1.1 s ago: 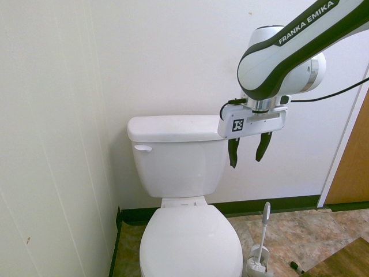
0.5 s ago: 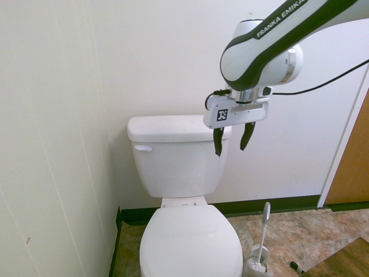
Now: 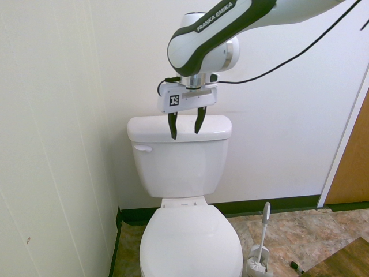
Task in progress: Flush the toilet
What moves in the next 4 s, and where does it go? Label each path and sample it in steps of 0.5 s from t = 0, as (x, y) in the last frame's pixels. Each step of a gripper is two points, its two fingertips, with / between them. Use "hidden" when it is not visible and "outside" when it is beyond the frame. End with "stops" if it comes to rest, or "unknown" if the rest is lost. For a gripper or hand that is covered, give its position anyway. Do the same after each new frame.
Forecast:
robot gripper: (174, 139)/(196, 133) (150, 140)/(171, 133) (137, 143)/(153, 138) (139, 143)/(146, 141) (141, 144)/(142, 144) (140, 152)/(141, 152) (140, 154)/(141, 154) (146, 143)/(147, 143) (159, 135)/(161, 135)

